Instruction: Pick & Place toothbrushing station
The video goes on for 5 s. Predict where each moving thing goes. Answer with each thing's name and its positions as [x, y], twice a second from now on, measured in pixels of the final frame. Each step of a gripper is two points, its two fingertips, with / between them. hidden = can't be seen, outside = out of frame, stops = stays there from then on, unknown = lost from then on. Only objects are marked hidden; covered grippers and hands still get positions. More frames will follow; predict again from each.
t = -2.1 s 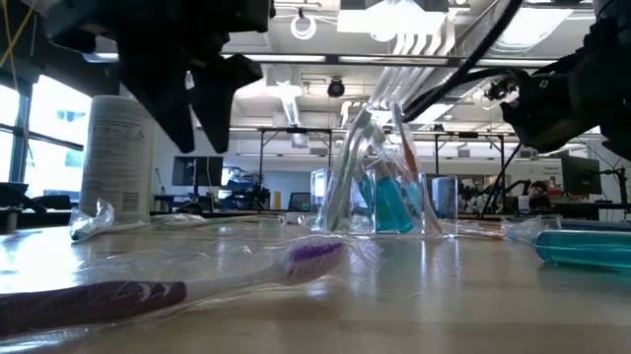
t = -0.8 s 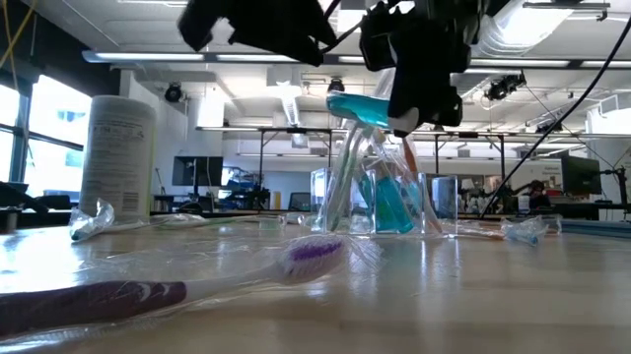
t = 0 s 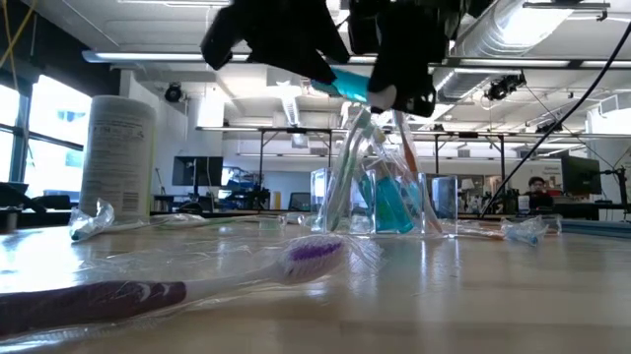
blue mouthwash bottle: [354, 88] [350, 64] [351, 66] [353, 64] [346, 38] [333, 1] hidden hidden hidden hidden hidden
robot's left gripper: [346, 63]/[334, 81] [343, 78]/[335, 91] [340, 82]/[337, 88] [341, 81]/[337, 87] [327, 72]/[323, 76] [354, 25]/[353, 20] [358, 11]/[358, 6] [356, 12]/[355, 7] [354, 22]/[353, 17] stops
robot's right gripper: [372, 95]/[374, 108] [371, 74]/[372, 88] [370, 80]/[371, 93] [363, 79]/[366, 107] [412, 61]/[413, 80] [437, 12]/[437, 21] outside outside outside outside outside

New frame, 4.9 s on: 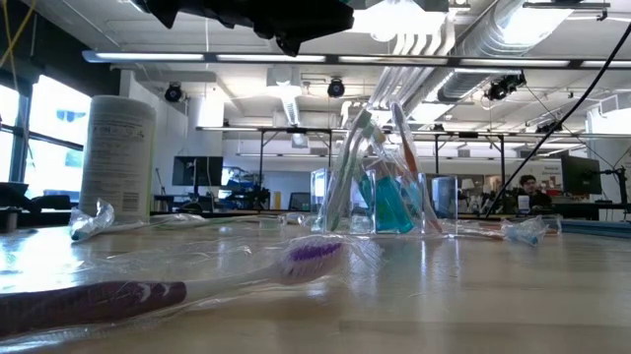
blue mouthwash bottle: hidden [349, 1] [366, 10] [393, 66] [414, 121] [413, 165] [413, 183] [404, 193] [398, 197] stops
robot's left gripper: [353, 23]/[352, 17] [352, 26]/[351, 21] [350, 43]/[349, 18] [312, 82]/[303, 61] [267, 104]/[254, 82] [265, 106]/[252, 84] [265, 106]/[252, 84] [265, 107]/[251, 84] [264, 107]/[251, 85] [263, 108]/[250, 85] [255, 109]/[237, 79]
robot's right gripper: outside outside outside [413, 73]/[414, 77] [407, 108]/[410, 111] [408, 163]/[410, 165] [404, 172]/[407, 174] [398, 170]/[402, 174] [391, 167]/[399, 173] [389, 135]/[397, 145] [464, 103]/[468, 109]

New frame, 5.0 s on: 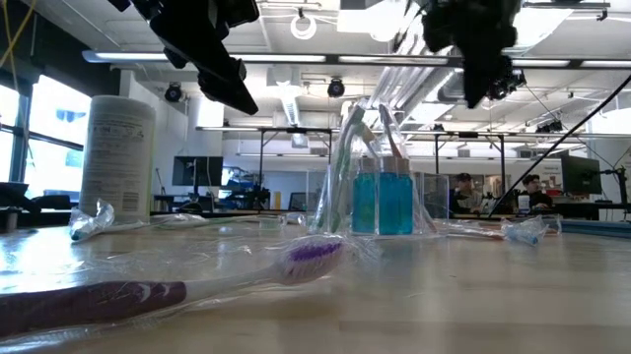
wrapped orange toothbrush: [505, 227] [505, 227] [505, 227] [505, 227] [505, 227] [505, 227] [509, 219] [509, 176] [493, 102] [473, 31] [427, 8]
robot's left gripper: [255, 109]/[237, 79] [255, 109]/[238, 79] [255, 109]/[238, 79] [257, 111]/[244, 84] [268, 134]/[257, 112] [273, 136]/[262, 114] [283, 171]/[274, 155] [292, 160]/[284, 144] [310, 112]/[313, 103] [305, 16]/[307, 2] [285, 11]/outside
robot's right gripper: [464, 103]/[468, 109] [488, 125]/[489, 124] [478, 185]/[480, 185] [482, 199]/[487, 196] [484, 213]/[488, 210] [489, 244]/[492, 239] [502, 232]/[502, 231] [494, 182]/[494, 181] [484, 105]/[484, 105] [455, 15]/[455, 15] outside

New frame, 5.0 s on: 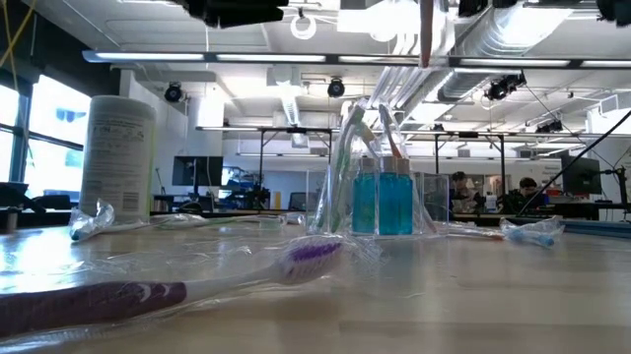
wrapped orange toothbrush: [427, 8] [403, 18] [398, 18] [394, 28] [390, 38] [388, 43] [389, 48] [376, 45] [347, 55] [334, 92] [335, 131]
robot's left gripper: [285, 11]/outside [290, 16]/outside [311, 41]/[315, 28] [363, 10]/outside [400, 5]/outside [404, 4]/outside outside outside [361, 16]/[362, 15] [344, 72]/[344, 71] [353, 107]/[354, 106]
robot's right gripper: outside outside outside [388, 9]/[388, 10] [382, 22]/[382, 23] [383, 29]/[382, 30] [383, 33]/[383, 34] [385, 43]/[379, 49] [382, 44]/[375, 60] stops

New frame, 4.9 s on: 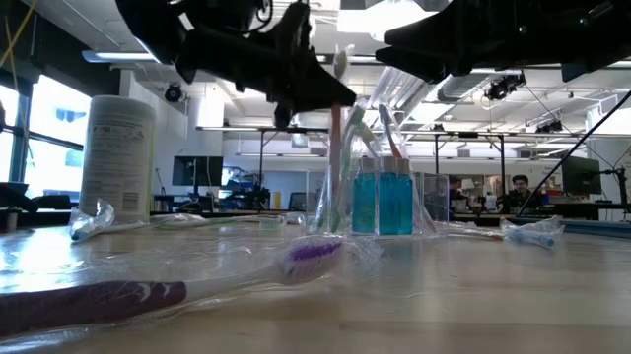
wrapped orange toothbrush: [336, 126] [331, 152] [336, 157] [333, 163] [327, 161] [324, 157] [318, 168] [317, 170] [308, 173] stops
robot's left gripper: [352, 101]/[353, 100] [347, 124]/[349, 122] [356, 137]/[359, 130] [346, 142]/[354, 124] [319, 120]/[325, 102] [316, 83]/[322, 71] [264, 66]/[266, 68] [172, 149]/[176, 157] [149, 200]/[159, 207] [162, 212]/[174, 217] [162, 213]/[174, 217]

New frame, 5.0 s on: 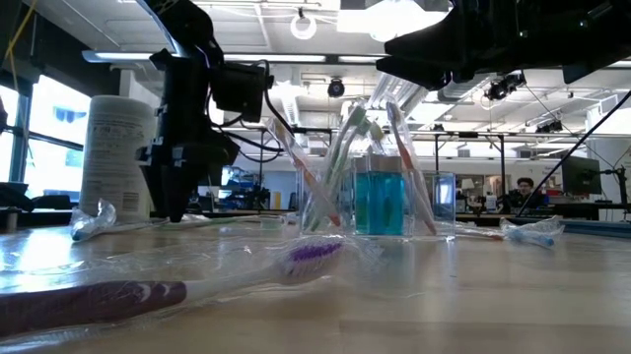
wrapped gray-white toothbrush: [153, 224] [154, 224] [154, 224] [156, 224] [157, 224] [160, 224] [191, 166] [229, 92] [266, 17] [326, 10] [379, 18]
wrapped blue toothbrush: [93, 225] [93, 225] [94, 225] [95, 225] [96, 225] [93, 221] [128, 164] [132, 180] [126, 218] [124, 225] [124, 225]
robot's left gripper: [162, 213]/[174, 217] [158, 210]/[172, 216] [153, 209]/[168, 216] [149, 217]/[164, 223] [156, 219]/[163, 222] [161, 220]/[161, 220] [194, 164]/[194, 164] [230, 42]/[230, 42] outside outside outside
robot's right gripper: [383, 49]/[376, 65] [383, 49]/[376, 65] [383, 49]/[376, 65] [383, 49]/[376, 65] [383, 49]/[376, 65] [383, 49]/[376, 65] [383, 50]/[376, 66] [383, 50]/[376, 66] [390, 9]/[379, 33] outside outside

